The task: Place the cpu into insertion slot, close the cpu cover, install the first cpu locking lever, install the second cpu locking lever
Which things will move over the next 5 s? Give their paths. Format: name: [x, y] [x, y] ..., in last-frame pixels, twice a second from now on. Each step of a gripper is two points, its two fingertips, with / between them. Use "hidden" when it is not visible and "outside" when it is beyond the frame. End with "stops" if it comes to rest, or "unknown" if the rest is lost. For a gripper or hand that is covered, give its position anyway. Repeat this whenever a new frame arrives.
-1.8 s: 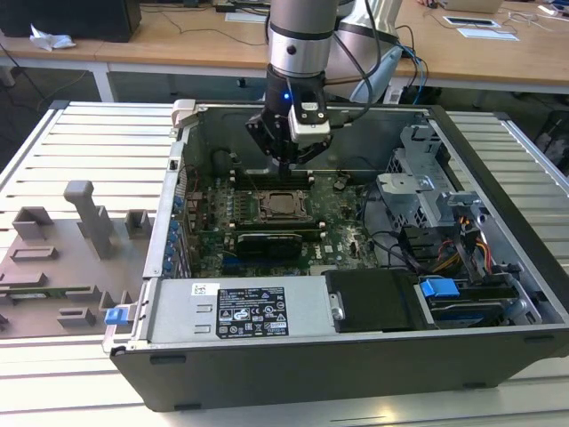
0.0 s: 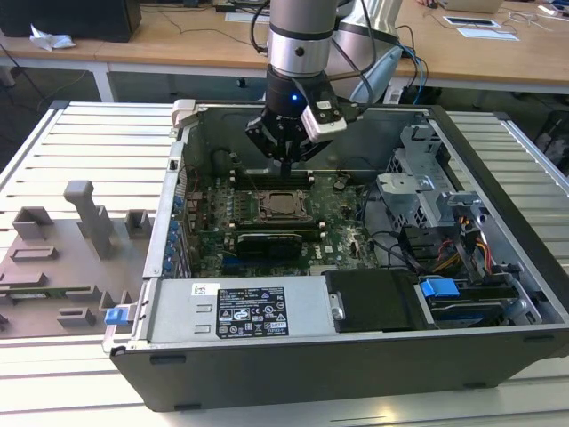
gripper: [285, 179]/[285, 179] [285, 178]/[284, 178] [285, 178]/[284, 178] [278, 178]/[278, 178] [271, 178]/[271, 178] [268, 179]/[267, 179] [262, 179]/[261, 179] [253, 179]/[253, 179] [246, 180]/[245, 180] [238, 177]/[237, 177] [235, 172]/[235, 172]

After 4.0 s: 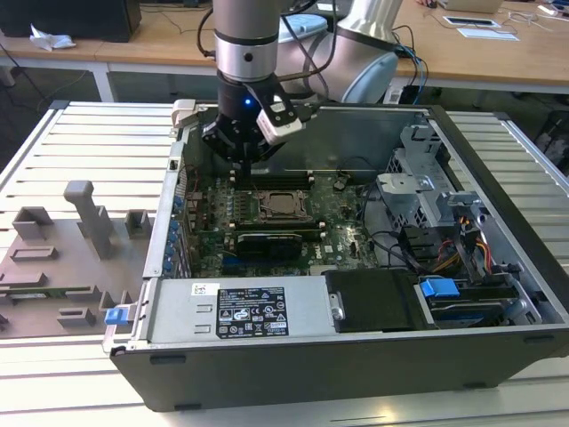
first metal cpu locking lever: [252, 182] [252, 182] [252, 182] [255, 183] [260, 183] [266, 183] [271, 184] [276, 184] stops
gripper: [246, 180]/[245, 180] [238, 177]/[237, 177] [235, 172]/[235, 172] [240, 172]/[239, 172] [245, 172]/[244, 172] [250, 172]/[249, 172] [257, 172]/[257, 172] [267, 172]/[266, 172] [268, 172]/[268, 172] [268, 171]/[268, 171] [268, 165]/[267, 165]

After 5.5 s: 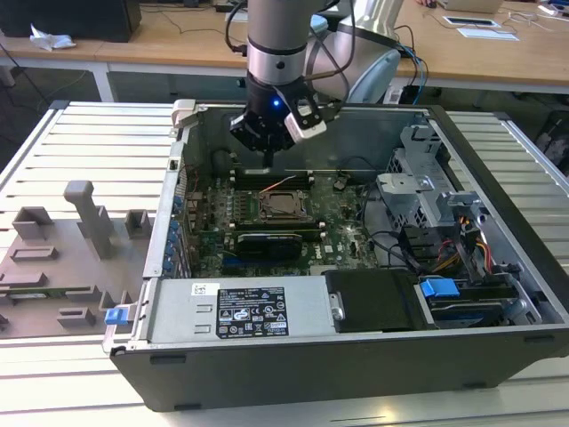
gripper: [268, 166]/[267, 166] [267, 170]/[267, 170] [266, 172]/[265, 172] [265, 174]/[265, 174] [265, 178]/[265, 178] [267, 180]/[266, 180] [276, 181]/[276, 181] [282, 183]/[281, 183] [286, 186]/[286, 186] [288, 188]/[287, 188] [288, 190]/[288, 190]

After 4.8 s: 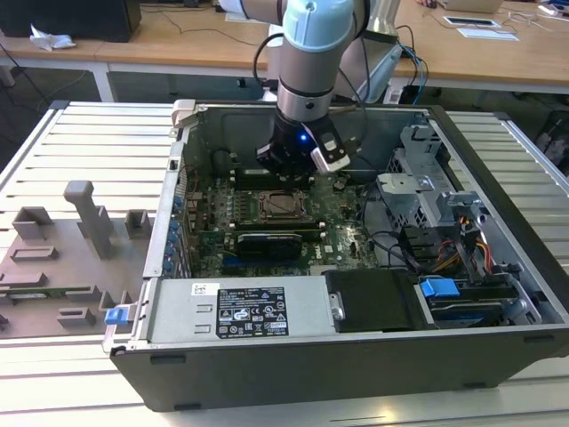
gripper: [288, 189]/[288, 189] [289, 191]/[288, 191] [289, 191]/[289, 191] [290, 189]/[290, 189] [290, 197]/[290, 197] [290, 199]/[290, 199] [292, 187]/[292, 187] [293, 179]/[292, 179] stops

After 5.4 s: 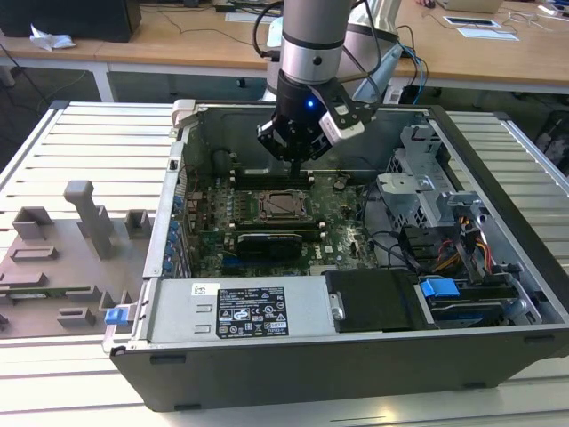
gripper: [293, 178]/[293, 178] [294, 181]/[293, 181] [294, 185]/[294, 185] [295, 190]/[294, 190] [296, 195]/[295, 195] [296, 199]/[296, 199] [296, 203]/[296, 203] [296, 208]/[296, 208] [293, 205]/[292, 205] [290, 204]/[290, 204] [289, 209]/[289, 209]

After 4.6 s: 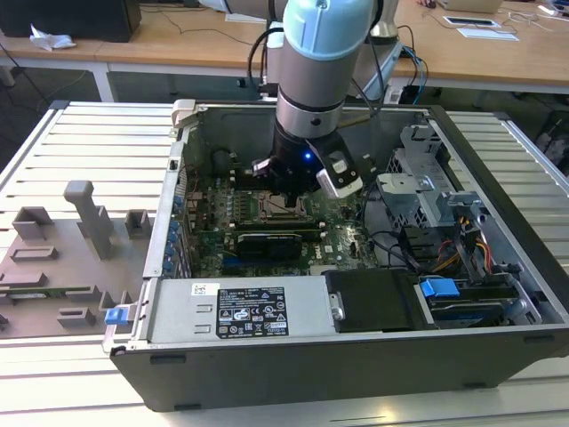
second metal cpu locking lever: [283, 208] [282, 210] [282, 213] [281, 215] stops
gripper: [290, 205]/[290, 205] [288, 209]/[288, 209] [286, 210]/[286, 210] [280, 213]/[280, 213] [270, 216]/[269, 216] [263, 218]/[263, 218] [260, 220]/[260, 220] [256, 221]/[256, 221] stops

